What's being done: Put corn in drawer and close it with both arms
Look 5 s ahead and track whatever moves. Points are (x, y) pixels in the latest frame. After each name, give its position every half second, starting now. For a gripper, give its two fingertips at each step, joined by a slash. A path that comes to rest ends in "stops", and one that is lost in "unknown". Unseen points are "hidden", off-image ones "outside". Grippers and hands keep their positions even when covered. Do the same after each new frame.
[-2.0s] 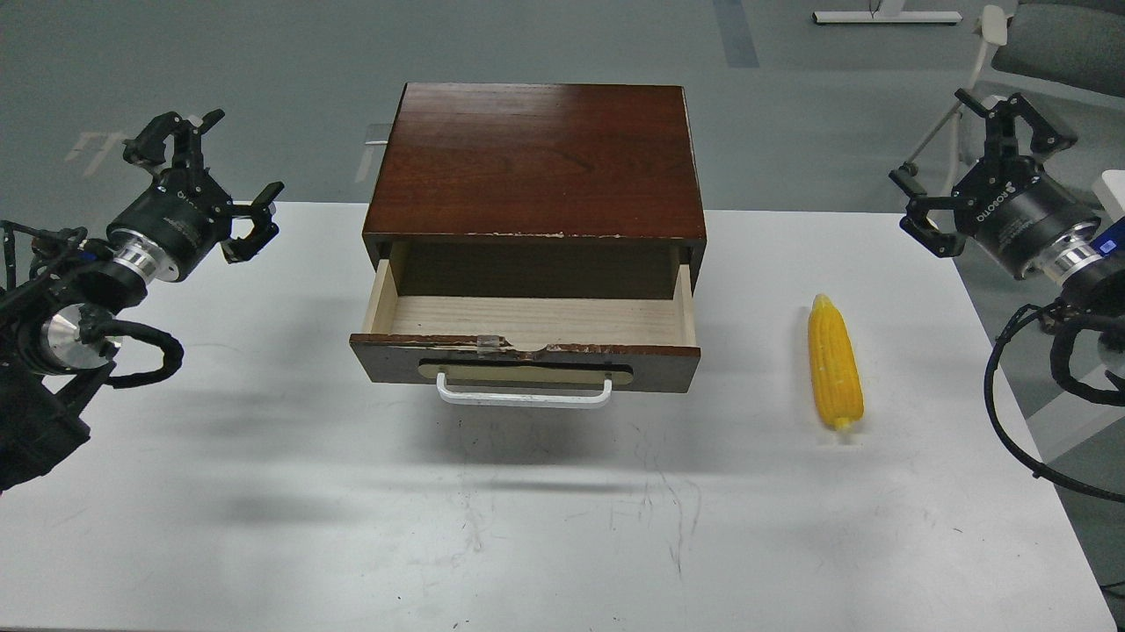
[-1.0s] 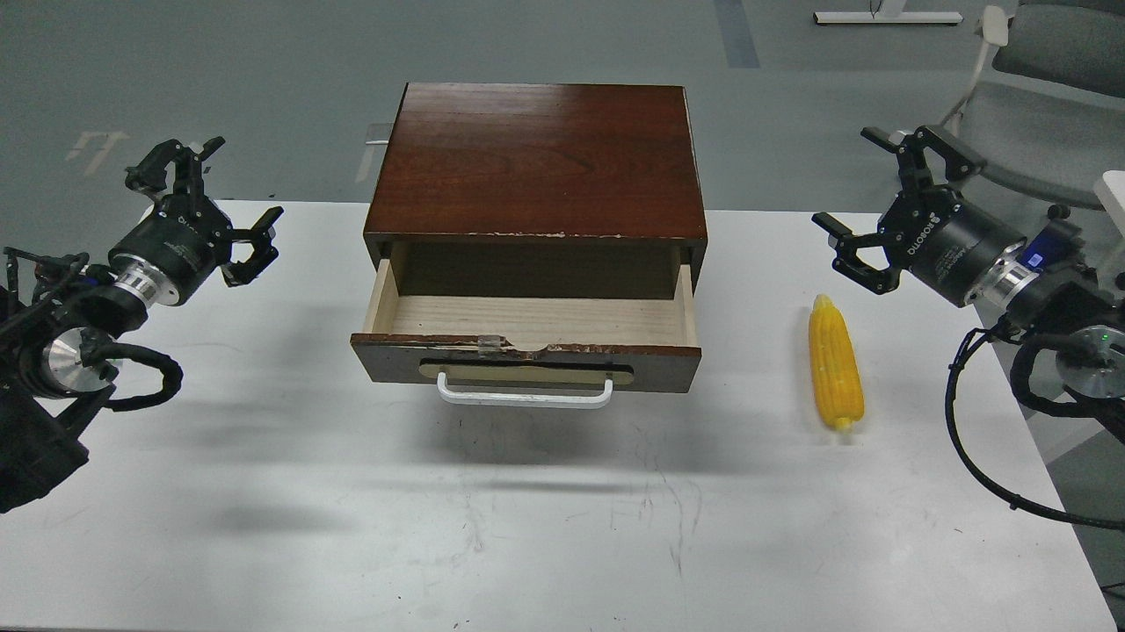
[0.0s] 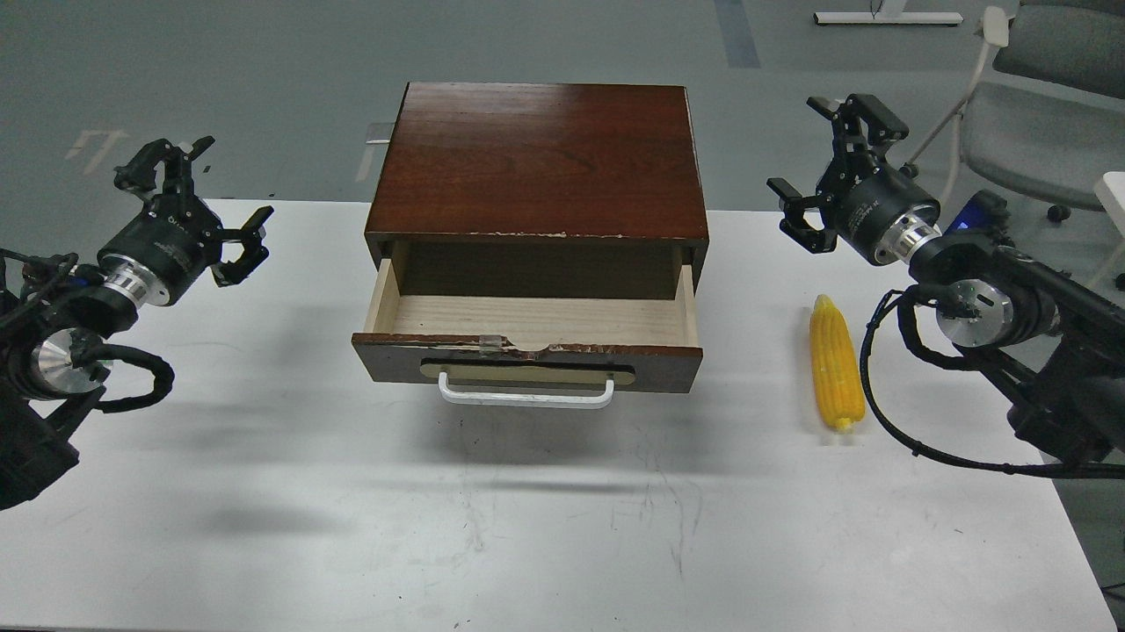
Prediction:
yellow corn cob: (835, 363) (835, 363) (835, 363) (836, 352) (845, 245) (672, 76) (512, 246) (513, 282) (512, 325) stops
robot's left gripper: (201, 136)/(259, 199) (195, 133)/(254, 195) (189, 134)/(249, 197) (184, 150)/(244, 211) (192, 159)/(250, 219) (184, 158)/(243, 219) (181, 156)/(240, 217) (161, 157)/(222, 218) (161, 158)/(222, 218) (139, 154)/(202, 215) (148, 145)/(210, 208)
robot's right gripper: (817, 104)/(778, 178) (818, 193)/(846, 229) (826, 309)/(876, 313) (813, 362)/(815, 362) (862, 223)/(862, 223) (618, 107)/(618, 107) (512, 281)/(519, 239) (516, 314)/(530, 234) (510, 304)/(526, 223) outside (920, 74)/(874, 152)

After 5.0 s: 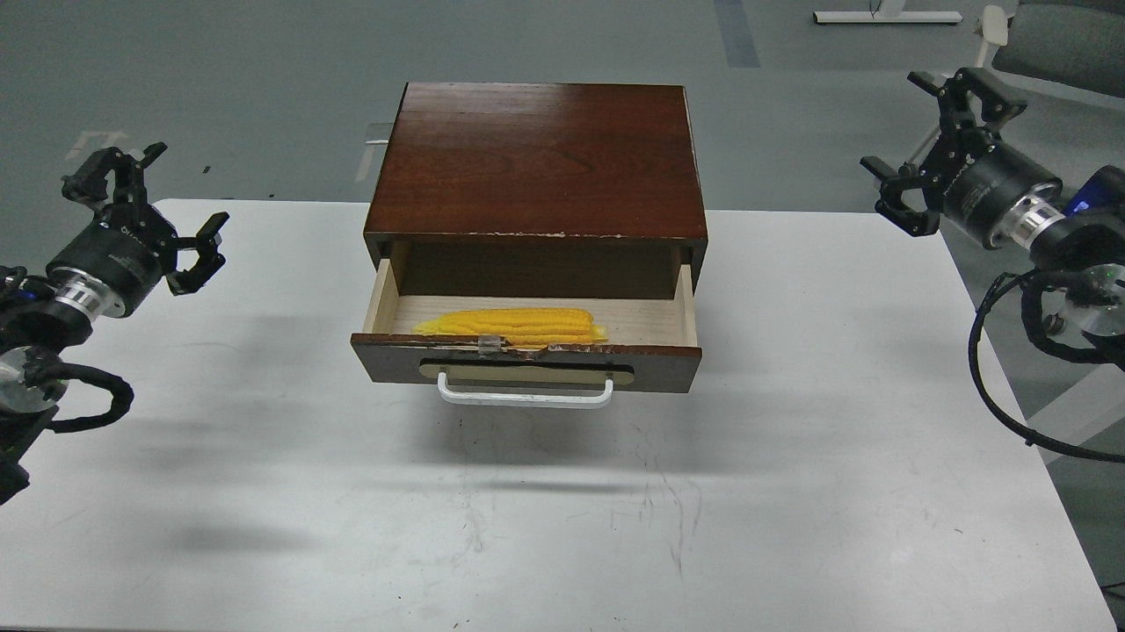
robot's left gripper: (149, 144)/(211, 207) outside/(166, 60) (377, 227)/(377, 227) (432, 360)/(432, 360) (513, 466)/(513, 466) (504, 420)/(504, 420) (499, 413)/(499, 413) (498, 399)/(497, 399) (504, 390)/(503, 391) (514, 414)/(512, 415) (510, 406)/(508, 407)
robot's right gripper: (919, 76)/(873, 154) (931, 120)/(883, 193) (937, 164)/(893, 234) (937, 190)/(898, 258) (949, 151)/(903, 217) (926, 137)/(876, 201) (923, 140)/(874, 204) (924, 141)/(876, 205) (931, 143)/(883, 207) stops

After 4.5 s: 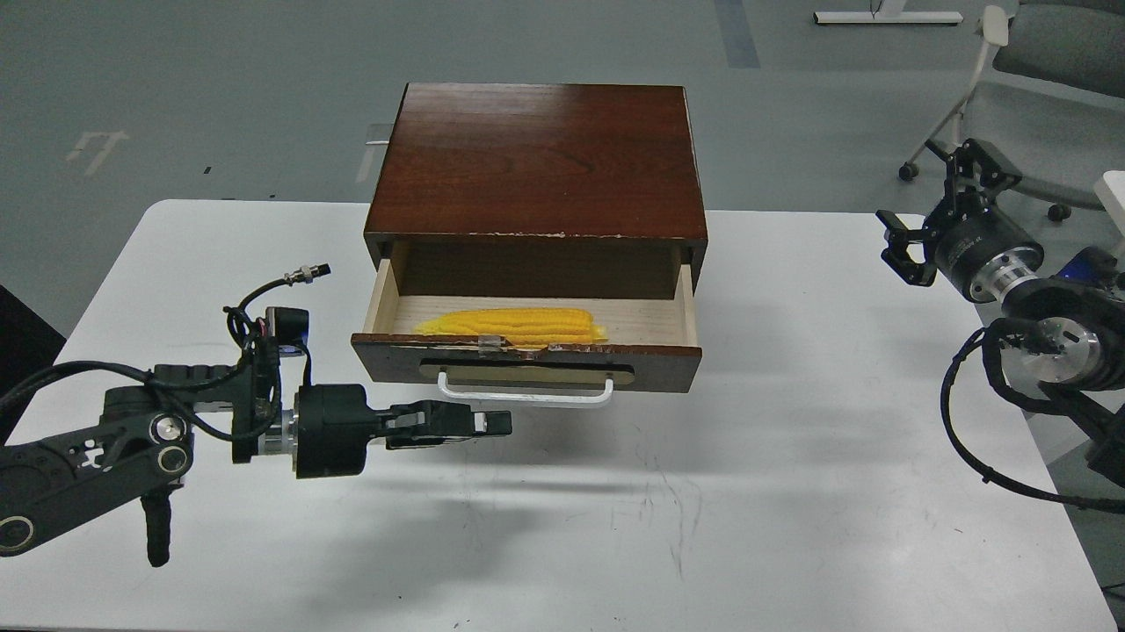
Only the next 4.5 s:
yellow corn cob: (512, 327) (512, 327) (513, 317) (515, 295) (517, 279) hidden hidden hidden hidden hidden
wooden drawer with white handle: (529, 327) (529, 327) (531, 321) (531, 301) (532, 283) (534, 264) stops
robot's left gripper: (514, 414)/(512, 415) (509, 404)/(507, 406) (508, 395)/(505, 396) (511, 367)/(507, 369) (516, 344)/(513, 346) (521, 306)/(517, 309) (526, 300)/(521, 303) (524, 303)/(519, 306) (513, 272)/(492, 297) (309, 59)/(335, 130)
robot's right gripper: (934, 147)/(886, 210) (935, 151)/(887, 214) (935, 152)/(887, 215) (935, 153)/(888, 216) (937, 155)/(889, 218) (936, 155)/(888, 218) (940, 161)/(893, 224) (939, 162)/(892, 225) (938, 154)/(892, 219) (912, 128)/(866, 194)

